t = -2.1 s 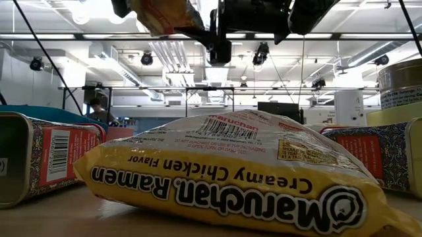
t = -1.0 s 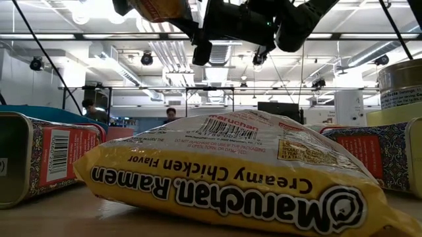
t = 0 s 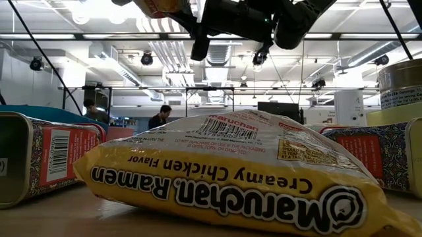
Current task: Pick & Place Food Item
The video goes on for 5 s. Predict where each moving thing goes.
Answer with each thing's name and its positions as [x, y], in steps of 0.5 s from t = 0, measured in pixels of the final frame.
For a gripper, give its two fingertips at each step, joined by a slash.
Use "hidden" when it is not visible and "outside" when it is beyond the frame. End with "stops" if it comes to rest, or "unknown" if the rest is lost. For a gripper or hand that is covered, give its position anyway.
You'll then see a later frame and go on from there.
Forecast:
colorful snack bag: [161, 1] [162, 2] [164, 2] [165, 2] [203, 33] [248, 62] [279, 101] [286, 120] stops
robot's right gripper: outside/[160, 1] outside outside outside/[166, 6] [199, 36]/[202, 53] [246, 47]/[253, 61] [273, 62]/[283, 73] [287, 79]/[299, 87] stops

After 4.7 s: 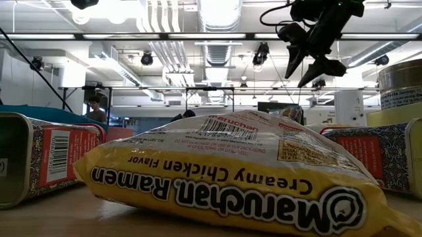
robot's left gripper: outside outside outside [110, 17]/outside [114, 29]/[120, 6] [114, 28]/[116, 6] [106, 32]/[107, 10] stops
robot's right gripper: [286, 79]/[298, 87] [285, 78]/[296, 86] [260, 52]/[265, 63] [245, 39]/[245, 53] [283, 5]/[276, 28] outside/[262, 23] [204, 31]/[209, 62] [186, 82]/[196, 109] [183, 113]/[194, 135] [177, 129]/[191, 150] [183, 143]/[195, 161]

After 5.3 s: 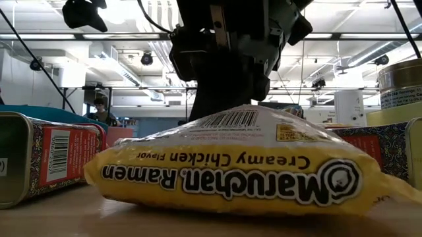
yellow Maruchan ramen packet: [245, 164] [232, 168] [201, 126] [232, 100] [262, 78] [285, 79] [302, 79] [318, 86] [333, 99] [346, 112] [348, 123]
robot's right gripper: [186, 149]/[189, 154] [181, 143]/[181, 143] [181, 72]/[181, 72] [216, 53]/[216, 53] [257, 47]/[257, 47] [282, 52]/[282, 52] [290, 55]/[290, 55] [314, 58]/[314, 58] [329, 76]/[329, 76] [334, 95]/[334, 95] [335, 113]/[335, 113]

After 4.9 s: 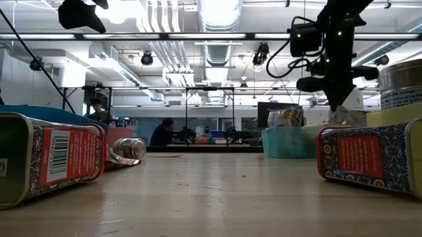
robot's left gripper: [105, 33]/[108, 11] [105, 33]/[108, 11] [104, 33]/[108, 11] [104, 33]/[109, 11] [104, 33]/[110, 11] [122, 47]/[129, 27] [145, 74]/[145, 70] [152, 108]/[141, 110] [148, 124]/[135, 127] [142, 136]/[119, 141] [145, 149]/[121, 154]
robot's right gripper: [335, 112]/[335, 112] [335, 118]/[336, 118] [326, 118]/[343, 114] [311, 103]/[331, 100] [304, 101]/[323, 103] [297, 72]/[302, 76] [298, 71]/[303, 74] [302, 65]/[306, 69] [310, 47]/[313, 52] stops

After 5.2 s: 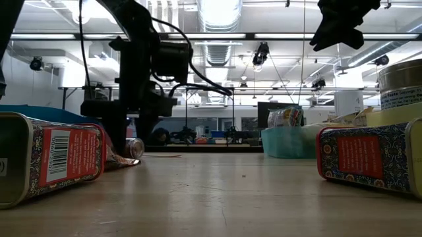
small glass spice jar: [128, 149] [129, 149] [152, 127] [208, 81] [251, 20] [254, 9] [251, 11] [251, 9] [252, 6] stops
robot's left gripper: [142, 151]/[121, 155] [142, 151]/[128, 155] [154, 138]/[146, 139] [206, 92]/[212, 84] [258, 23]/[263, 5] [253, 18]/[256, 2] [251, 17]/outside [252, 15]/outside [253, 11]/outside stops
robot's right gripper: [311, 46]/[314, 51] [311, 46]/[314, 51] [311, 44]/[314, 49] [308, 32]/[308, 38] [306, 13]/[305, 17] [290, 7]/[289, 12] [271, 5]/[278, 25] outside/[268, 14] outside/[258, 19] outside/[251, 22] outside/[249, 15]

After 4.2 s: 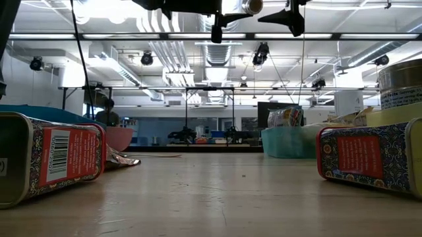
small glass spice jar: [252, 5] [253, 5] [254, 5] [270, 7] [319, 9] [357, 9] hidden hidden hidden hidden hidden
robot's left gripper: [253, 11]/outside [253, 11]/outside [253, 11]/outside [248, 15]/outside [233, 29]/outside [217, 28]/outside [210, 32]/outside stops
robot's right gripper: outside/[257, 20] outside/[250, 21] outside/[249, 14] outside/[262, 15] [325, 7]/[328, 22] outside outside outside outside outside outside

